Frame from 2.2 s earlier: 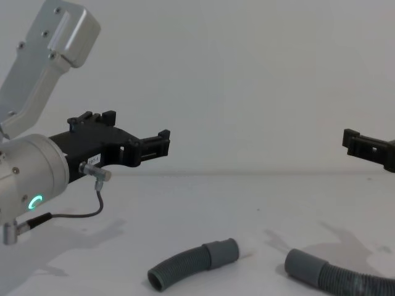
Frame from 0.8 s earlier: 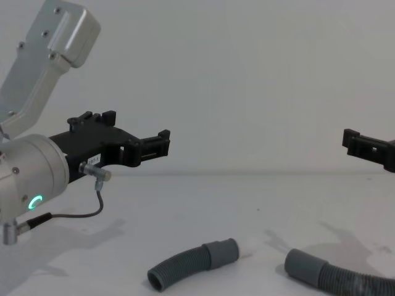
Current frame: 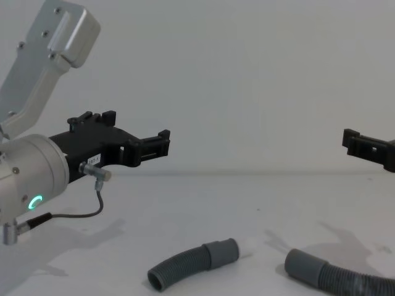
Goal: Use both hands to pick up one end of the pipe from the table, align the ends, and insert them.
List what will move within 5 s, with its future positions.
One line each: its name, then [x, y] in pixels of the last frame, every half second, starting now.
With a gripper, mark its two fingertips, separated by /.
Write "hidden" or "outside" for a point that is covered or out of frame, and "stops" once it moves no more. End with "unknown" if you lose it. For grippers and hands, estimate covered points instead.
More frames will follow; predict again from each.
robot's left gripper: [112, 117]/[164, 137] [128, 113]/[178, 134] [157, 130]/[203, 153] [167, 184]/[209, 211] [165, 222]/[206, 253] [166, 234]/[208, 266] [175, 241]/[219, 273] [177, 245]/[222, 277] [173, 250]/[218, 281] [171, 259]/[215, 290] [169, 262]/[213, 293]
robot's right gripper: [346, 137]/outside [338, 142]/[390, 131] [331, 161]/[372, 146] [335, 199]/[367, 184] [337, 218]/[365, 199] [338, 239]/[361, 214] [341, 261]/[362, 231] [339, 274]/[359, 243] [333, 281]/[354, 250] [330, 284]/[351, 253] [330, 294]/[350, 260]

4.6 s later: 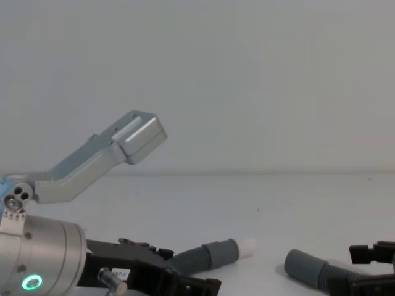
short gray hose with white connector: [201, 260] [200, 261] [200, 262] [199, 262] [199, 262] [199, 262] [200, 261] [199, 259] [200, 254] [202, 249] [203, 244]
gray corrugated hose with socket: [339, 278] [339, 279] [338, 280] [338, 281] [338, 281] [338, 281] [338, 280] [338, 280] [339, 267] [340, 251] [341, 234]
robot's left gripper: [171, 260]/[215, 290] [169, 263]/[213, 294] [168, 264]/[212, 295] [167, 264]/[211, 295] [168, 265]/[208, 294] [170, 266]/[207, 293] [170, 262]/[203, 284] [177, 256]/[193, 265] [178, 251]/[192, 260] [179, 249]/[193, 259] [182, 236]/[194, 250]
robot's right gripper: [329, 285]/[351, 254] [330, 295]/[350, 261] [331, 294]/[346, 267] [338, 286]/[343, 276] [338, 286]/[343, 276] [338, 286]/[343, 276] [338, 285]/[343, 276] [338, 286]/[343, 276] [338, 286]/[343, 276] [338, 277]/[343, 267] [342, 237]/[347, 225]

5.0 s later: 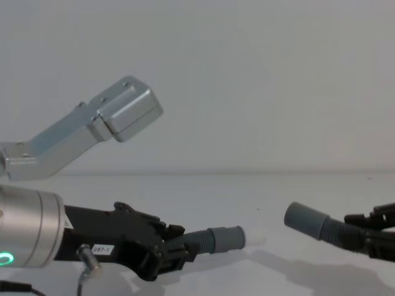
gray corrugated hose with socket: [341, 234] [347, 246] [353, 265] [354, 277] [349, 266] [344, 260] [339, 251] [333, 246] [328, 243] [323, 240] [319, 239]
robot's left gripper: [182, 236]/[194, 250] [180, 229]/[188, 248] [179, 228]/[185, 249] stops
robot's right gripper: [342, 237]/[347, 225] [353, 242]/[353, 225] [371, 276]/[364, 256] [374, 291]/[364, 269] [359, 271]/[349, 251] [352, 270]/[344, 251] [341, 260]/[334, 242] [333, 256]/[326, 238] [326, 251]/[319, 234] [322, 249]/[315, 232] [317, 247]/[311, 230]

